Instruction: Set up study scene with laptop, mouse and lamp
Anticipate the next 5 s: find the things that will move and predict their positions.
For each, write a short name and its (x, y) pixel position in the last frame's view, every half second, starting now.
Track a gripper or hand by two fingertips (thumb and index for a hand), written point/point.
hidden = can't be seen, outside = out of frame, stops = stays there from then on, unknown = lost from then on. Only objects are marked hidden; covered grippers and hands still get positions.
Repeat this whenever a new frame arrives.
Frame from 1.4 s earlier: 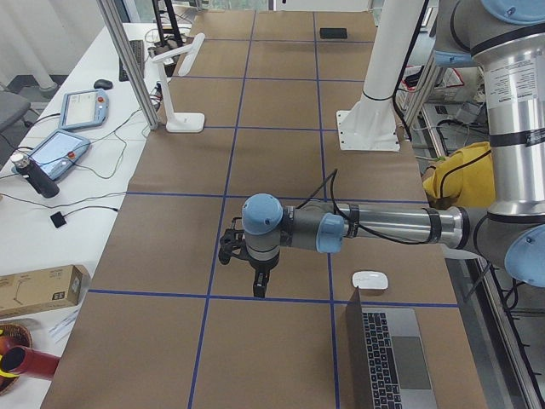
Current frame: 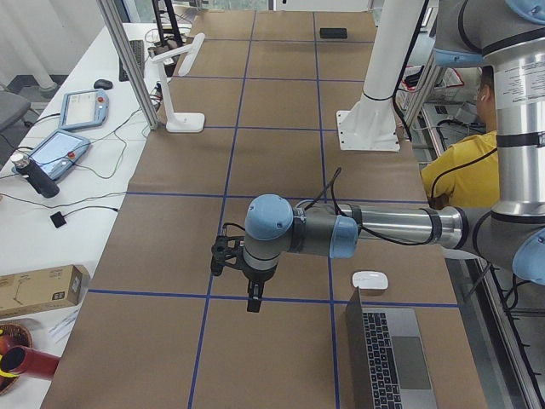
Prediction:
grey laptop: (385, 361) (385, 361) (385, 361) (385, 361) (385, 361) (385, 361) (385, 361) (376, 360) (363, 358) (345, 348) (306, 303)
smartphone: hidden hidden hidden hidden hidden (460, 168) (464, 148) (462, 142) (457, 143) (453, 143) hidden
hand on the left: outside outside outside outside outside (465, 178)/(448, 169) (470, 160)/(453, 150) (467, 154)/(452, 144) (461, 154)/(447, 145) (456, 153)/(443, 145) outside
robot's left gripper: (251, 306)/(255, 273) (257, 324)/(255, 288) (288, 348)/(270, 312) (351, 361)/(316, 337) (382, 349)/(345, 340) (383, 349)/(347, 345) (386, 357)/(351, 354) (369, 353)/(351, 353) (350, 349)/(348, 349) (330, 335)/(329, 335) (281, 304)/(279, 304)

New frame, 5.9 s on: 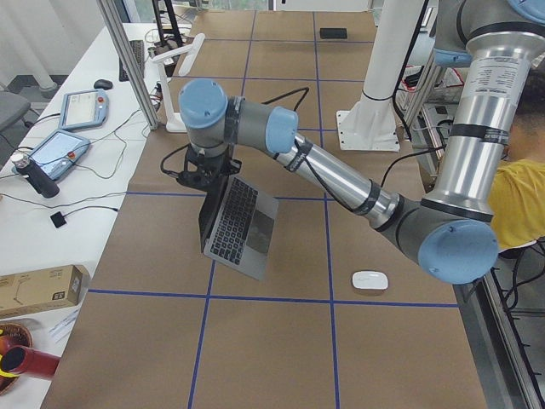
grey laptop: (235, 222) (232, 185) (229, 151) (227, 144) stops
hand on the left: outside outside (466, 159)/(451, 147) (464, 159)/(450, 147) (460, 155)/(448, 146) (455, 152)/(447, 146) (452, 150)/(446, 146) (451, 148)/(446, 147) (451, 146)/(446, 147) (448, 147)/(445, 149) (446, 147)/(445, 150)
hand on the right: outside outside (467, 135)/(472, 133) (465, 139)/(469, 135) (465, 143)/(467, 137) (465, 146)/(466, 138) (466, 145)/(465, 139) (466, 145)/(465, 139) (466, 146)/(465, 139) (465, 138)/(464, 133) outside
robot's left gripper: (217, 173)/(215, 172) (215, 123)/(213, 123) (211, 108)/(210, 108) (208, 106)/(207, 106) (209, 110)/(208, 110) (207, 116)/(206, 116) (209, 117)/(208, 117) (213, 116)/(204, 114) (222, 112)/(200, 106) (226, 135)/(206, 120) (222, 198)/(211, 174)

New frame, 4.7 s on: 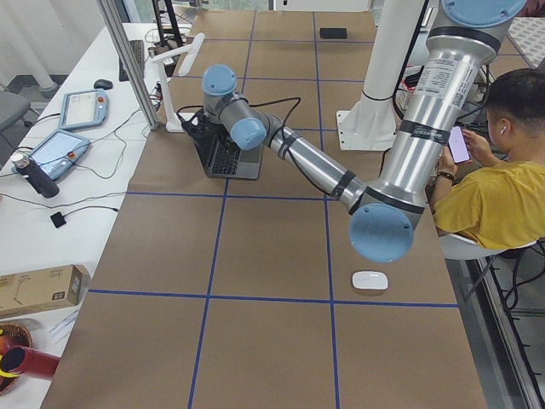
hand on the right: (464, 134)/(464, 130) outside outside outside outside (467, 142)/(467, 135) (464, 143)/(464, 135) (458, 148)/(463, 138) (462, 145)/(465, 136) stops
robot's left gripper: (226, 155)/(208, 136) (221, 222)/(214, 196) (223, 273)/(222, 244) (228, 288)/(228, 258) (229, 289)/(229, 258) (228, 291)/(229, 260) (240, 300)/(239, 269) (250, 308)/(249, 276) (256, 306)/(255, 274) stops
robot's right gripper: (285, 10)/(284, 3) (286, 9)/(285, 2) (289, 8)/(290, 1) (285, 4)/outside (287, 2)/outside (293, 0)/outside outside (299, 6)/(313, 3) (310, 15)/(322, 10) (314, 26)/(325, 19) (320, 31)/(330, 22)

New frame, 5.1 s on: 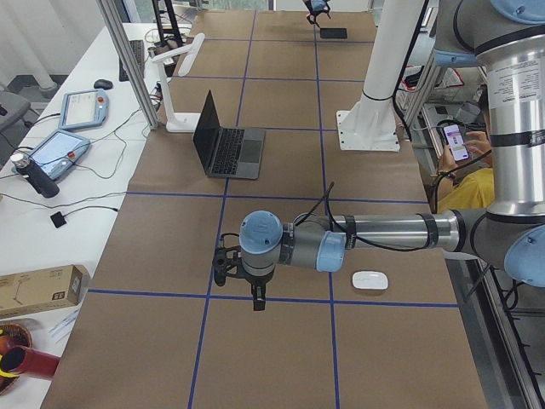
black mouse pad: (333, 33) (333, 33) (333, 33) (333, 33) (334, 33) (334, 33) (335, 32) (324, 34) (314, 36) (295, 43) (275, 52)
robot's right gripper: (320, 31)/(330, 23) (317, 33)/(327, 25) (317, 33)/(327, 25) (320, 33)/(329, 25) (324, 33)/(332, 24) (325, 33)/(333, 25) (327, 32)/(330, 29) (325, 32)/(325, 32) (312, 32)/(313, 32) (287, 32)/(287, 32) (264, 35)/(265, 35)

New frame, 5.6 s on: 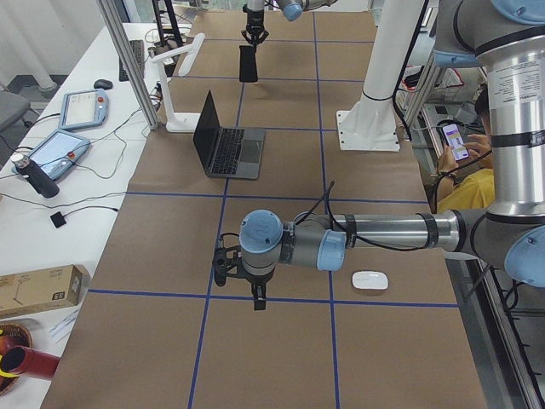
black mouse pad: (248, 64) (247, 79) (246, 92) (242, 99) (239, 105) (240, 106) (243, 107) (246, 109) stops
hand on the right: (464, 145)/(468, 136) (465, 146)/(469, 137) (465, 147)/(469, 138) (467, 150)/(468, 140) (470, 151)/(469, 141) (478, 143)/(476, 135) (479, 140)/(479, 133) (472, 143)/(475, 135) (466, 145)/(472, 136) (465, 147)/(472, 138) (464, 150)/(471, 140)
robot's left gripper: (258, 303)/(257, 271) (259, 303)/(257, 272) (259, 304)/(257, 273) (259, 304)/(258, 273) (260, 305)/(258, 274) (260, 305)/(258, 274) (260, 305)/(258, 274) (260, 306)/(258, 274) (260, 305)/(258, 274) (258, 304)/(257, 272) (251, 287)/(252, 256)
robot's right gripper: (256, 56)/(256, 56) (258, 70)/(258, 70) (247, 83)/(247, 83) (236, 93)/(236, 93) (230, 95)/(230, 95) (228, 96)/(228, 96) (233, 107)/(233, 107) (233, 109)/(234, 109) (230, 105)/(240, 106) (225, 98)/(242, 100) (234, 86)/(249, 84)

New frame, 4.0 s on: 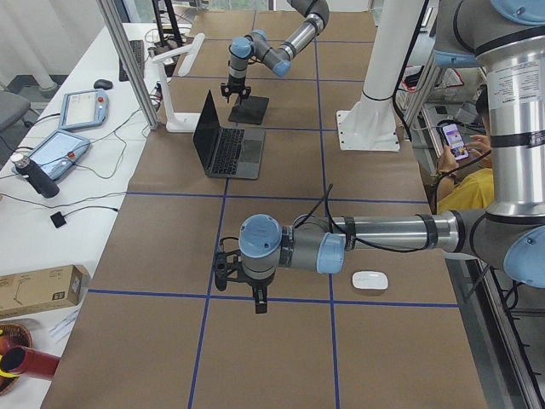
robot's left gripper: (260, 305)/(258, 274) (258, 304)/(257, 272) (251, 287)/(252, 256) (252, 279)/(255, 248) (277, 263)/(282, 233) (306, 277)/(309, 250) (337, 291)/(339, 263) (349, 289)/(350, 262) (360, 287)/(361, 262) (367, 288)/(367, 263) (366, 293)/(366, 269)
robot's right gripper: (230, 105)/(240, 106) (225, 98)/(242, 100) (233, 86)/(249, 84) (247, 65)/(257, 56) (260, 45)/(262, 35) (267, 35)/(268, 26) (271, 32)/(271, 22) stops

